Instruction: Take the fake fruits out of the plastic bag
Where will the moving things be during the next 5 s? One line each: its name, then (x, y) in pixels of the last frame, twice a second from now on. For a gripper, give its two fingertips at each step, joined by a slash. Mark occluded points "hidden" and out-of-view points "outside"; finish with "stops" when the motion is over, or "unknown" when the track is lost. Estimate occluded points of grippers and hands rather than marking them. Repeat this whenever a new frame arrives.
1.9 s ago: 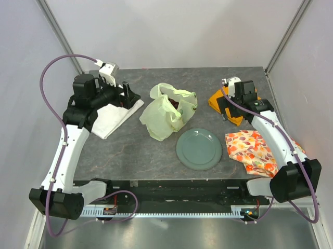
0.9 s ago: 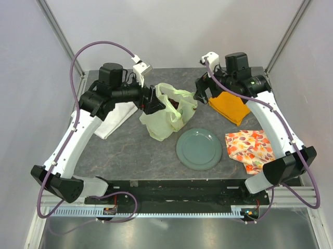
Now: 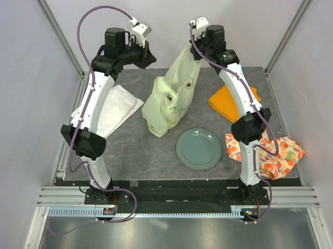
light green plastic bag: (171, 95) (174, 100) (174, 102) (170, 79) (169, 88) (172, 94) (174, 94) (172, 93) (169, 95) (162, 99) (163, 101)
grey-green plate: (199, 149) (199, 149) (199, 149) (199, 149) (199, 149) (199, 149) (199, 149) (183, 146) (176, 144) stops
dark green avocado: hidden hidden hidden hidden hidden (159, 94) (158, 95) (155, 95) (154, 96) (155, 99) (155, 101)
dark red grapes: hidden (177, 96) (176, 97) hidden (178, 88) (178, 87) (178, 87) hidden hidden hidden (168, 90)
robot's left gripper: (156, 59)/(156, 59) (153, 75)/(165, 83) (162, 93)/(174, 95) (151, 65)/(151, 65) (152, 81)/(157, 82) (143, 97)/(157, 98) (152, 110)/(152, 110) (147, 110)/(147, 110) (145, 110)/(145, 110) (145, 118)/(145, 118) (143, 123)/(143, 123)
robot's right gripper: (191, 50)/(191, 50) (199, 72)/(208, 68) (196, 75)/(208, 69) (196, 47)/(196, 47) (204, 74)/(210, 71) (210, 106)/(220, 96) (200, 147)/(200, 147) (177, 144)/(177, 144) (184, 127)/(184, 127) (171, 101)/(171, 100) (165, 92)/(165, 92)

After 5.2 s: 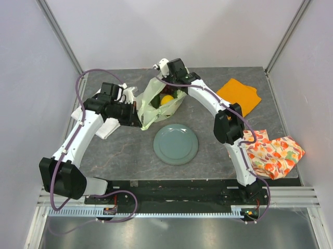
light green plastic bag: (163, 101) (166, 99) (171, 99) (171, 100) (172, 98) (177, 97) (175, 94) (178, 92) (178, 93) (176, 98) (172, 102)
green lime: (177, 94) (181, 95) (184, 100) (185, 99) (186, 98) (191, 90) (177, 116) (167, 140) (167, 144) (167, 147) (172, 137)
yellow-orange round fruit: (167, 101) (168, 101) (170, 101) (172, 99) (171, 99) (171, 97) (171, 95) (172, 95) (172, 96) (171, 98) (171, 100)
dark green avocado: (156, 102) (158, 102) (161, 101) (162, 101) (162, 101) (162, 97) (162, 94) (163, 93) (163, 94) (163, 98) (162, 104)
dark red grapes: (168, 90) hidden hidden hidden hidden (181, 94) hidden (178, 93) (178, 93) hidden hidden
robot's left gripper: (141, 125)/(141, 125) (143, 119)/(143, 119) (148, 122)/(148, 122) (148, 121)/(148, 121) (149, 119)/(149, 119) (151, 115)/(151, 115) (153, 109)/(153, 109) (154, 108)/(154, 108) (155, 104)/(155, 104) (153, 118)/(153, 118) (147, 125)/(147, 125)
robot's right gripper: (174, 84)/(174, 84) (199, 88)/(202, 86) (169, 101)/(173, 97) (180, 99)/(188, 92) (186, 101)/(194, 95) (183, 93)/(193, 86) (171, 131)/(176, 122) (160, 145)/(163, 135) (163, 144)/(168, 133) (174, 91)/(180, 84) (170, 108)/(173, 105)

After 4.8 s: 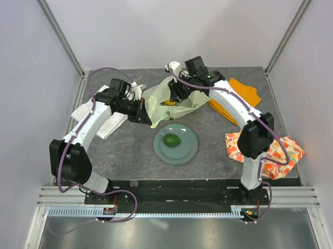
light green plastic bag: (174, 101) (170, 102) (170, 103) (170, 102) (173, 99) (173, 95) (173, 94) (174, 95) (173, 98) (170, 101) (168, 103)
green lime: (171, 140) (173, 134) (172, 137) (170, 134) stops
yellow-orange round fruit: (171, 100) (171, 101) (169, 101) (170, 100) (173, 93) (181, 119) (185, 135) stops
dark green avocado: (163, 103) (161, 104) (160, 103) (161, 103) (162, 98) (160, 94) (159, 93) (159, 95) hidden hidden hidden
robot's left gripper: (151, 124)/(151, 124) (145, 125)/(145, 125) (146, 125)/(146, 125) (147, 125)/(147, 125) (148, 122)/(148, 122) (150, 110)/(150, 110) (150, 109)/(150, 109) (150, 111)/(150, 111) (149, 120)/(149, 120) (146, 127)/(146, 127) (141, 130)/(141, 130)
robot's right gripper: (171, 100)/(174, 96) (166, 107)/(175, 99) (163, 105)/(175, 98) (162, 101)/(175, 97) (167, 102)/(177, 98) (177, 112)/(184, 101) (185, 146)/(188, 135) (183, 144)/(186, 131) (183, 114)/(188, 100) (163, 114)/(167, 109) (176, 121)/(182, 114)

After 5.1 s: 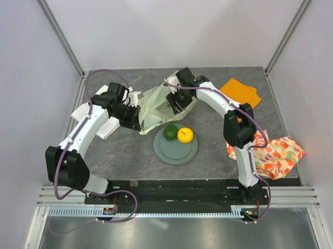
light green plastic bag: (167, 104) (169, 101) (170, 99) (174, 104) (186, 109) (185, 109) (180, 108) (180, 107) (180, 104) (183, 101) (184, 101)
dark green avocado: hidden hidden (155, 99) (162, 102) (175, 106) (176, 105) (174, 103) (175, 103) (172, 114) (166, 139) (166, 148)
dark red grapes: hidden hidden hidden hidden (195, 108) (191, 106) (188, 104) (188, 104) hidden (188, 102) hidden
robot's left gripper: (140, 130)/(140, 130) (142, 121)/(142, 121) (143, 121)/(143, 121) (145, 126)/(145, 126) (158, 124)/(158, 124) (150, 116)/(150, 116) (149, 116)/(149, 116) (150, 115)/(150, 115) (155, 105)/(155, 105) (154, 100)/(154, 100) (150, 100)/(150, 100)
robot's right gripper: (174, 114)/(181, 107) (174, 97)/(183, 90) (151, 101)/(162, 94) (181, 112)/(192, 107) (196, 113)/(206, 108) (171, 107)/(183, 101) (168, 107)/(181, 103) (174, 106)/(183, 101) (181, 116)/(186, 108) (166, 148)/(168, 138) (165, 156)/(170, 147)

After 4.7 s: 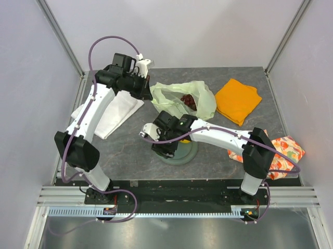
robot's left gripper: (152, 98)/(152, 98) (150, 102)/(150, 102) (151, 103)/(151, 103) (153, 110)/(153, 110) (153, 112)/(153, 112) (153, 113)/(153, 113) (155, 111)/(155, 111) (163, 113)/(163, 113) (165, 113)/(165, 113) (165, 110)/(165, 110) (166, 109)/(166, 109)
robot's right gripper: (165, 157)/(168, 146) (165, 158)/(171, 144) (173, 122)/(178, 113) (175, 116)/(179, 112) (179, 103)/(186, 96) (179, 104)/(181, 102) (185, 94)/(190, 91) (190, 90)/(203, 82) (193, 91)/(200, 88) (194, 81)/(199, 77) (182, 91)/(188, 87)

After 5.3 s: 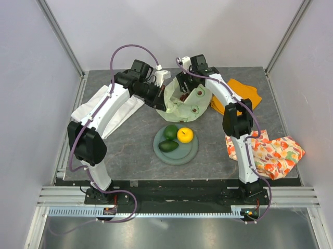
light green plastic bag: (185, 100) (187, 97) (187, 97) (189, 96) (189, 96) (189, 96) (191, 94) (194, 92) (190, 99) (187, 108) (187, 111)
dark purple round fruit: hidden hidden (196, 85) (196, 84) (196, 85) (196, 83) (195, 75) (194, 70) (186, 112) (185, 144) (186, 150)
dark red grapes: (186, 97) (186, 95) hidden (196, 94) (196, 94) hidden hidden (195, 93) hidden hidden hidden
robot's right gripper: (181, 91)/(191, 85) (190, 84)/(203, 77) (199, 89)/(205, 86) (197, 77)/(203, 74) (189, 90)/(198, 86) (190, 83)/(204, 79) (192, 82)/(199, 79) (194, 71)/(202, 68) (187, 114)/(192, 107) (190, 150)/(190, 142) (188, 154)/(188, 145)

